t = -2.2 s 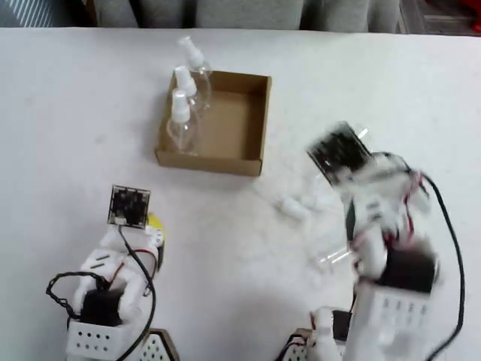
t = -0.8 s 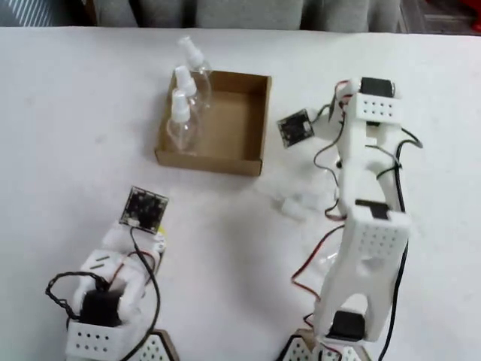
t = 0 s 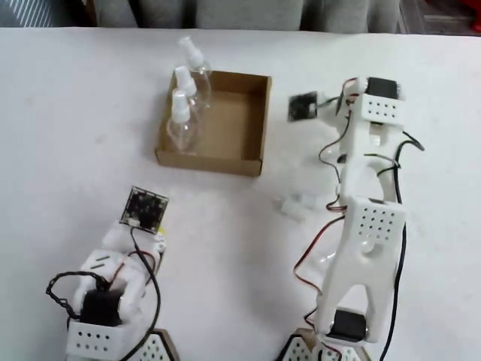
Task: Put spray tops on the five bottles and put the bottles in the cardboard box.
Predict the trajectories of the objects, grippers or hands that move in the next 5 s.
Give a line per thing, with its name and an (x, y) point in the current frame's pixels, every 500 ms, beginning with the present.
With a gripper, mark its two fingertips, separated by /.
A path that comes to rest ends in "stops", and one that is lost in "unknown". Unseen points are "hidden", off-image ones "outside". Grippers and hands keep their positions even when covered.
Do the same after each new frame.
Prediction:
clear plastic bottle: (344, 156) (440, 143) hidden hidden (479, 190) (479, 190) hidden hidden hidden (474, 196) (467, 192)
right gripper: (341, 159)/(352, 138) (428, 147)/(453, 135) outside outside (474, 212)/(479, 193) outside (473, 205)/(479, 187) (469, 205)/(479, 186) (463, 206)/(479, 186) (457, 205)/(479, 185) (450, 202)/(472, 181)

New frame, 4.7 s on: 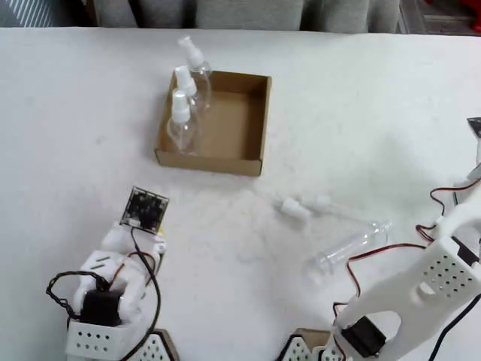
clear plastic bottle: (472, 195) (463, 190) (464, 193) (472, 201) (476, 206) hidden hidden hidden hidden hidden hidden
left gripper: (150, 214)/(157, 218) (150, 214)/(157, 218) (149, 214)/(157, 217) (148, 213)/(156, 216) (163, 216)/(170, 220) (202, 226)/(207, 232) (234, 218)/(237, 234) (265, 206)/(266, 233) (295, 199)/(290, 223) stops
right gripper: (455, 203)/(477, 183) (446, 202)/(469, 179) (447, 205)/(469, 182) (454, 211)/(475, 191) (458, 214)/(478, 196) outside outside outside outside outside outside

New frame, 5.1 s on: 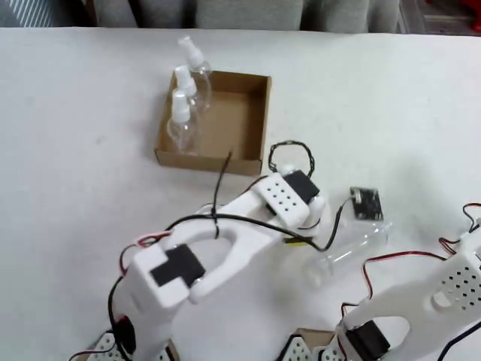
left gripper: (295, 203)/(290, 219) (274, 214)/(279, 231) (245, 237)/(253, 254) (240, 235)/(249, 251) (240, 235)/(249, 251) (240, 235)/(249, 251) (238, 234)/(248, 250) stops

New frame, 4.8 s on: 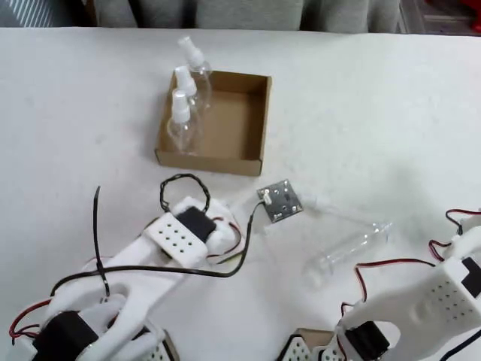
clear plastic bottle: hidden hidden hidden hidden (349, 138) (288, 148) (232, 172) (222, 183) stops
white spray top with tube: hidden hidden hidden hidden (235, 71) (215, 50) (202, 33) (204, 62) (192, 92) (198, 100) (192, 106)
left gripper: (235, 232)/(245, 248) (235, 232)/(245, 248) (235, 232)/(245, 248) (233, 162)/(246, 174) (230, 91)/(247, 100) (204, 26)/(230, 32) (188, 1)/(220, 3) (187, 37)/(219, 35) (168, 68)/(201, 66) (177, 78)/(207, 76) (170, 88)/(201, 87)
right gripper: (459, 229)/(479, 217) (461, 228)/(479, 217) (460, 221)/(479, 212) (406, 185)/(433, 179) (352, 148)/(385, 146) (266, 150)/(306, 139) (210, 181)/(247, 159) (200, 193)/(235, 169) stops

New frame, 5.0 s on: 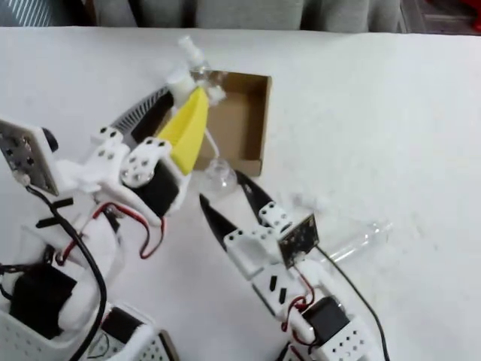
clear plastic bottle: (222, 183) (222, 183) (222, 183) (221, 184) (222, 184) (222, 183) (250, 170) (265, 142) (257, 108) (250, 74) (249, 70)
white spray top with tube: (192, 106) (185, 101) (202, 119) (211, 139) (217, 152) (220, 156) (252, 145) (268, 116) (260, 80) (251, 44) (250, 43)
left gripper: (170, 88)/(201, 87) (160, 81)/(193, 80) (183, 105)/(211, 105) (196, 126)/(221, 128) (202, 132)/(234, 138) (190, 134)/(231, 144) (163, 149)/(185, 155) (147, 164)/(154, 166) (142, 173)/(148, 175) (136, 183)/(142, 183) (136, 183)/(142, 183)
right gripper: (200, 193)/(235, 170) (200, 193)/(235, 170) (200, 194)/(235, 170) (199, 196)/(233, 172) (199, 195)/(235, 171) (200, 195)/(235, 171) (229, 175)/(266, 158) (244, 141)/(282, 128) (237, 105)/(275, 93) (230, 69)/(267, 57) (232, 64)/(265, 54)

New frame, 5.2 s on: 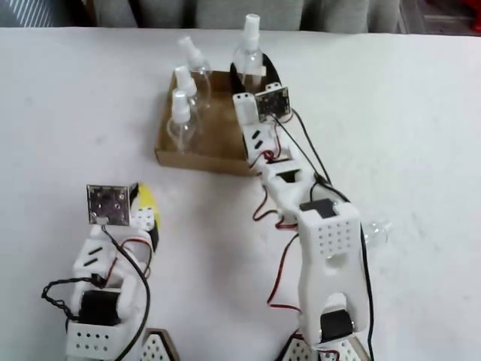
clear plastic bottle: (249, 68) (248, 73) (248, 71) (250, 71) (251, 71) (252, 70) (256, 70) (261, 70) (280, 68) (288, 79) (242, 111)
white spray top with tube: (250, 42) (250, 48) (250, 47) (251, 46) (253, 46) (254, 45) (257, 44) (263, 43) (283, 38) (293, 47) (247, 71)
left gripper: (136, 183)/(142, 183) (136, 183)/(142, 183) (136, 183)/(142, 183) (136, 183)/(142, 183) (136, 183)/(142, 183) (136, 183)/(142, 183) (136, 183)/(142, 183) (136, 183)/(142, 183) (136, 183)/(142, 183) (193, 215)/(198, 220) (199, 223)/(203, 229)
right gripper: (232, 62)/(264, 53) (231, 68)/(262, 59) (232, 66)/(262, 58) (233, 67)/(264, 58) (235, 67)/(266, 59) (236, 65)/(267, 58) (240, 64)/(271, 56) (245, 63)/(277, 55) (261, 59)/(296, 52) (267, 71)/(307, 62) (219, 104)/(265, 88)

